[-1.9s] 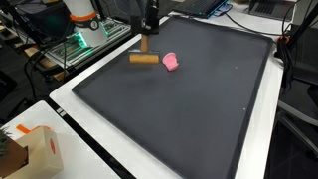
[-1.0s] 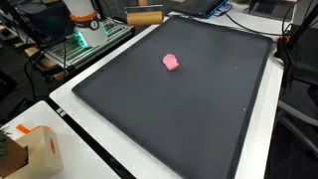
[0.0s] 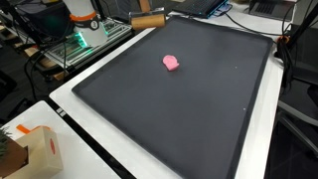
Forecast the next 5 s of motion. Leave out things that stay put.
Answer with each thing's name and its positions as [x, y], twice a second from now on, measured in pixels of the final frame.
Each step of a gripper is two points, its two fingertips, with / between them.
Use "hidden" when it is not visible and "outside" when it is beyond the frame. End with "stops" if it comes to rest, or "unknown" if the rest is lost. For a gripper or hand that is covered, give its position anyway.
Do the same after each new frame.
wooden hand roller: [147, 15] [151, 25] [154, 37] [154, 45] [154, 53] [161, 54] [167, 54] [174, 48] [180, 42] [184, 36] [181, 35]
gripper: outside [141, 7]/outside [141, 25]/[144, 14] [139, 38]/[143, 26] [139, 44]/[143, 32] [147, 44]/[151, 31] [158, 41]/[160, 29] [172, 31]/[170, 21] [188, 19]/[181, 13] [197, 12]/[186, 8] [195, 13]/[184, 9]

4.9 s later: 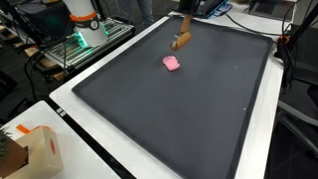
wooden hand roller: [182, 35] [179, 35] [177, 33] [176, 23] [175, 12] [172, 3] [173, 3] [175, 26] [169, 44] [169, 51] [169, 56]
gripper: [196, 13]/[184, 9] [193, 13]/[182, 10] [191, 12]/[180, 8] outside outside outside outside [185, 3]/[174, 0] [177, 27]/[167, 23] [173, 38]/[164, 34] [174, 39]/[165, 35]

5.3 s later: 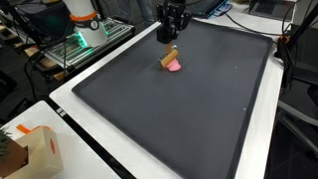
wooden hand roller: [169, 56] [170, 57] [172, 58] [174, 59] [176, 60] [179, 61] [183, 57] [186, 52] [189, 47] [188, 42] [187, 38]
gripper: [174, 39]/[165, 36] [176, 40]/[166, 36] [177, 40]/[168, 37] [179, 41]/[169, 38] [180, 42]/[171, 39] [183, 43]/[174, 40] [187, 43]/[177, 41] [193, 37]/[182, 36] [193, 18]/[182, 18] [192, 3]/[181, 4] [191, 7]/[180, 7]

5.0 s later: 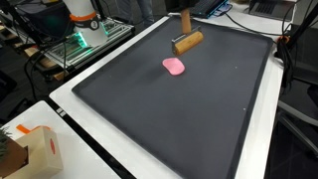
wooden hand roller: [187, 38] [178, 46] [168, 54] [163, 61] [162, 67] [165, 71] [172, 72] [177, 71] [181, 69] [186, 65] [191, 60]
gripper: [191, 7]/[180, 7] [177, 18]/[170, 13] [158, 41]/[156, 29] [149, 59]/[149, 45] [147, 70]/[149, 55] [151, 73]/[153, 59] [160, 72]/[162, 57] [168, 70]/[171, 55] [182, 61]/[181, 47] [196, 51]/[189, 41] [205, 43]/[195, 35]

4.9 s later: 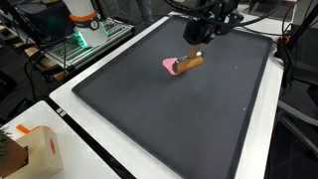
wooden hand roller: [190, 61] [192, 59] [200, 51] [191, 45] [183, 39] [180, 39] [180, 40] [181, 39] [181, 39] [181, 38] [179, 32]
gripper: [204, 44]/[195, 35] [205, 43]/[195, 35] [213, 33]/[205, 27] [200, 26]/[194, 22] [190, 19]/[186, 17] [187, 20]/[184, 18] [187, 19]/[184, 19] [186, 19]/[184, 19] [186, 18]/[184, 19] [187, 17]/[184, 17] [186, 14]/[184, 13]

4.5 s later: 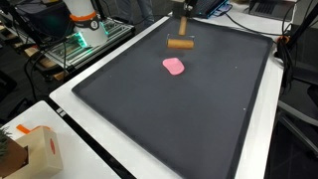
wooden hand roller: [181, 38] [179, 33] [178, 27] [176, 19] [173, 13] [171, 14] [170, 24] [172, 39] [172, 50] [173, 53] [173, 54]
gripper: [187, 17]/[184, 17] [186, 14]/[184, 13] [182, 6]/[179, 4] outside outside outside [173, 3]/outside [176, 22]/[174, 17] [176, 36]/[173, 30] [177, 40]/[174, 34] [177, 41]/[174, 34]

